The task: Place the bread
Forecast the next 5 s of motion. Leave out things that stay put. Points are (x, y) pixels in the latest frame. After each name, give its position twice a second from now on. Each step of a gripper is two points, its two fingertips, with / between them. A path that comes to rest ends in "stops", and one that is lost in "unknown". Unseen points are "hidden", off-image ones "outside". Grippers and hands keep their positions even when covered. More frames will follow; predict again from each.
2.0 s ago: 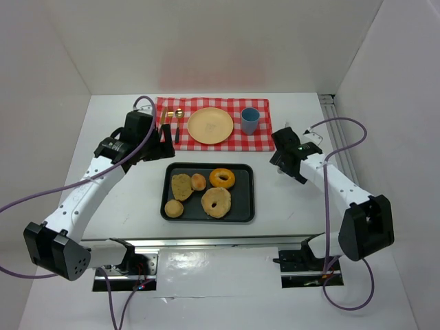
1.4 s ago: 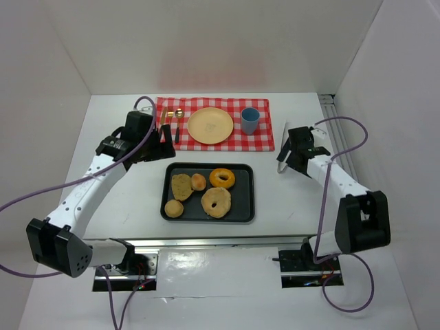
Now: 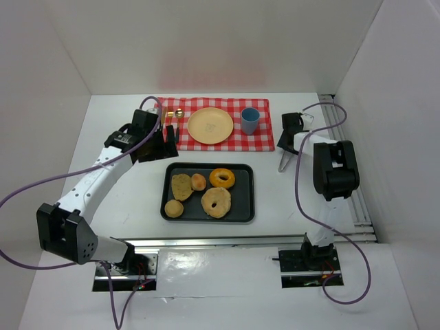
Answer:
metal tongs: (290, 146) (293, 132) (264, 163) (254, 177) (248, 182) (247, 170) (246, 157) (235, 138) (227, 130) (233, 131) (220, 168)
orange glazed bagel: (222, 178) (222, 178) (222, 178) (222, 178) (222, 178) (220, 164) (217, 150) (209, 130) (206, 124) stops
robot's left gripper: (155, 157)/(177, 153) (154, 157)/(176, 153) (152, 154)/(174, 149) (151, 152)/(173, 147) (151, 156)/(173, 151) (151, 156)/(173, 151) (151, 157)/(172, 152) (150, 161)/(172, 156) stops
robot's right gripper: (286, 146)/(297, 151) (288, 133)/(296, 137) (259, 163)/(268, 165) (248, 180)/(260, 182) (243, 185)/(254, 186) (242, 183)/(250, 183) (244, 169)/(248, 169) (230, 138)/(234, 138) (221, 133)/(226, 133) (226, 129)/(236, 129) (215, 174)/(225, 171)

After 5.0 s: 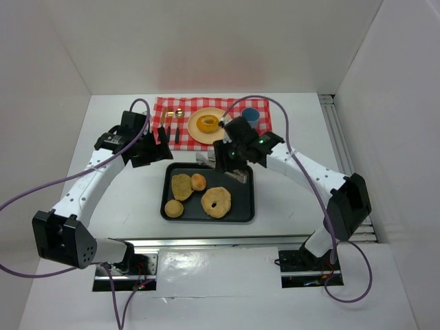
metal tongs: (221, 167) (214, 186) (213, 184) (220, 161) (229, 131) (231, 125) (232, 124) (228, 126) (224, 121) (210, 169) (209, 187)
small bread roll: (198, 182) (199, 181) (198, 173) (204, 149) (218, 120) hidden hidden hidden hidden (223, 117) (223, 117)
robot's left gripper: (150, 163)/(172, 156) (148, 163)/(170, 156) (148, 163)/(170, 157) (148, 163)/(169, 156) (145, 162)/(167, 155) (144, 158)/(165, 151) (146, 158)/(167, 150) (146, 158)/(167, 150) (144, 157)/(165, 149) (138, 158)/(159, 150) (136, 162)/(157, 153)
robot's right gripper: (216, 170)/(227, 168) (208, 189)/(220, 184) (215, 190)/(219, 188) (218, 166)/(220, 165) (227, 129)/(230, 129) (231, 126)/(234, 125) (233, 125)/(236, 125) (225, 130)/(233, 128) (219, 124)/(228, 122) (206, 170)/(215, 166) (207, 192)/(218, 189)

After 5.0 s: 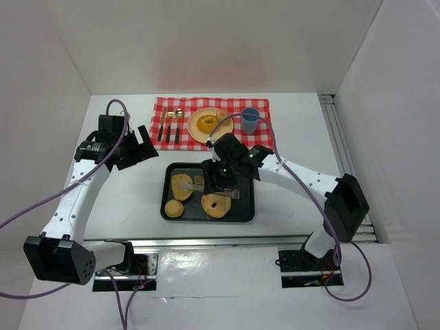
metal tongs: (209, 188) (209, 187) (215, 163) (229, 141) (236, 131) (233, 132) (235, 126) (257, 124) (298, 131) (300, 136) (297, 141)
bread slice: (181, 186) (181, 183) (184, 159) (203, 132) (213, 122) (214, 126) (215, 129) stops
robot's right gripper: (205, 192)/(217, 189) (205, 192)/(210, 190) (212, 164)/(215, 164) (226, 136)/(229, 135) (230, 133)/(237, 133) (228, 134)/(238, 134) (230, 129)/(241, 129) (243, 118)/(255, 118) (297, 138)/(309, 142) (294, 139)/(305, 143) (291, 121)/(310, 130)

